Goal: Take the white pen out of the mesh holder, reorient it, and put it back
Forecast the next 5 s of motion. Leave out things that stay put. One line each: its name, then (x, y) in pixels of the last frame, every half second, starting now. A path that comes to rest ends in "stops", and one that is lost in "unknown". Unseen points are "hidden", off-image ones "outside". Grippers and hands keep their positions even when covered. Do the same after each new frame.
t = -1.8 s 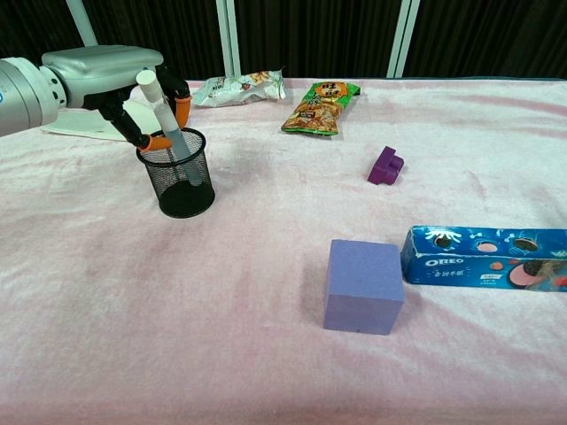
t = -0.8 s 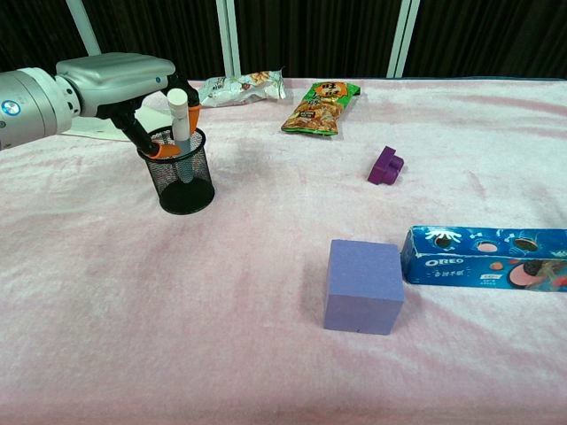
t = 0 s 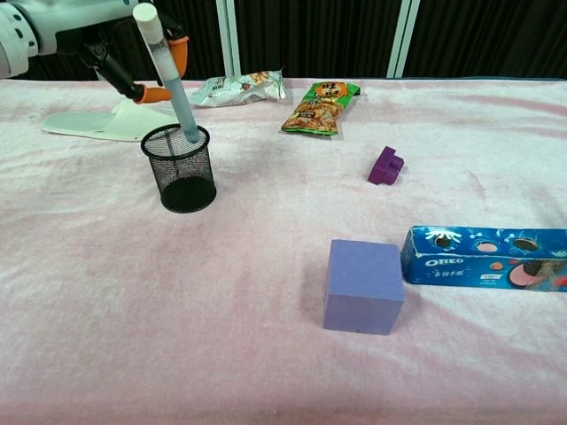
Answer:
white and blue tube-shaped pen: (168, 73) (197, 58) (228, 44) (249, 43) (270, 32) (241, 28) (212, 24) (237, 16) (282, 7) (221, 7) (245, 7)
robot's left hand: (172, 74) (177, 36) (229, 41) (244, 50) (259, 10) outside (205, 18) (230, 2) outside outside outside

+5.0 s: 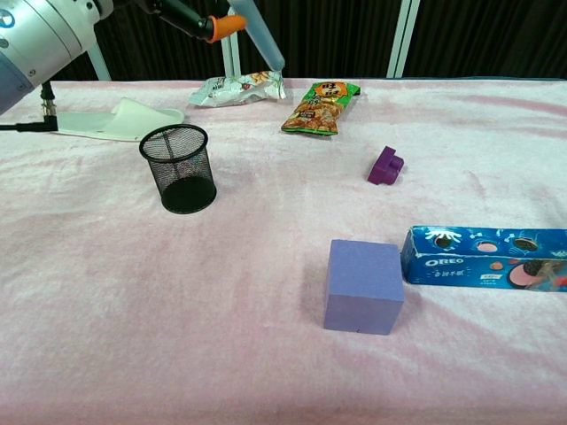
white and blue tube-shaped pen: (245, 7) (317, 4) (234, 28) (289, 6) (252, 2) (170, 23) (150, 48) (158, 84) (167, 108) (173, 121) (181, 130)
robot's left hand: outside outside (221, 14) outside outside (143, 11) (142, 41) (158, 87) (170, 113) (172, 121) (186, 131)

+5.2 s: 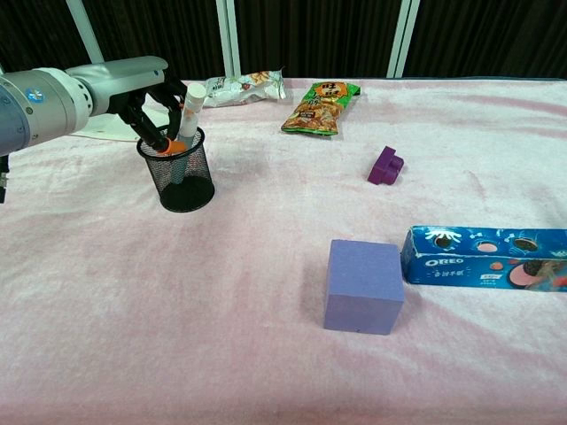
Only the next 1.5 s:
white and blue tube-shaped pen: (186, 134) (200, 134) (192, 137) (192, 137)
robot's left hand: (186, 133) (184, 132) (161, 68) outside

